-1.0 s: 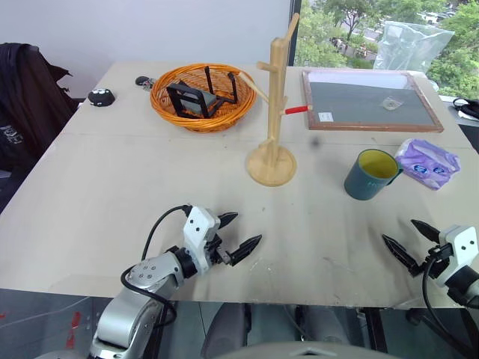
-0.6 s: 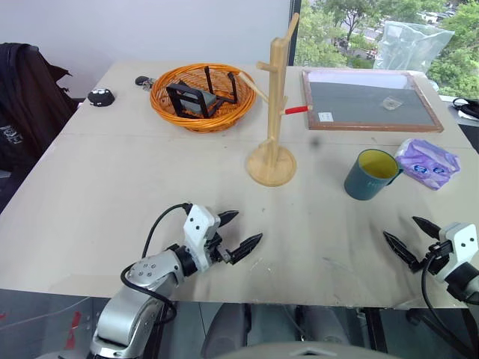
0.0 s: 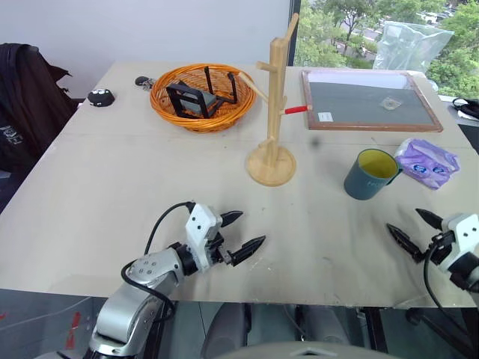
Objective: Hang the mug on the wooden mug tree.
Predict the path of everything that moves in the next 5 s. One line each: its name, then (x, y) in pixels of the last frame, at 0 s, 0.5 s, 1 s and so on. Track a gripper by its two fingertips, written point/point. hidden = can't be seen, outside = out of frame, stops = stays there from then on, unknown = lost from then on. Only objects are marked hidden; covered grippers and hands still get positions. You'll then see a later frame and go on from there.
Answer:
teal mug with yellow-green interior: (372, 174) (369, 174) (354, 175) (347, 176) (345, 176) (349, 176) (356, 177) (346, 154) (332, 134) (311, 133) (298, 138)
left gripper: (244, 212)/(266, 236) (280, 189)/(298, 223) (287, 188)/(302, 227) (284, 193)/(297, 233) (284, 194)/(296, 235) (284, 192)/(298, 231) (283, 187)/(299, 225) (263, 158)/(289, 189) (245, 138)/(280, 162) (232, 144)/(270, 165) (229, 145)/(266, 165)
right gripper: (415, 208)/(386, 223) (423, 160)/(392, 175) (399, 166)/(372, 181) (394, 179)/(366, 192) (384, 168)/(358, 184) (367, 176)/(358, 180) (374, 171)/(367, 176) (360, 136)/(355, 143) (339, 105)/(338, 113) (315, 100)/(315, 110) (306, 104)/(308, 120)

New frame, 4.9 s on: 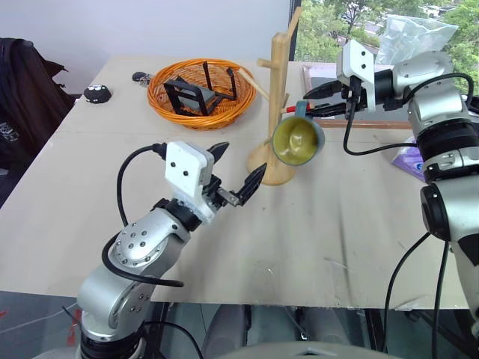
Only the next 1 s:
left gripper: (229, 142)/(266, 162) (227, 166)/(261, 186) (226, 190)/(256, 209)
right gripper: (302, 97)/(305, 113) (331, 150)/(326, 167) (360, 202)/(347, 222)

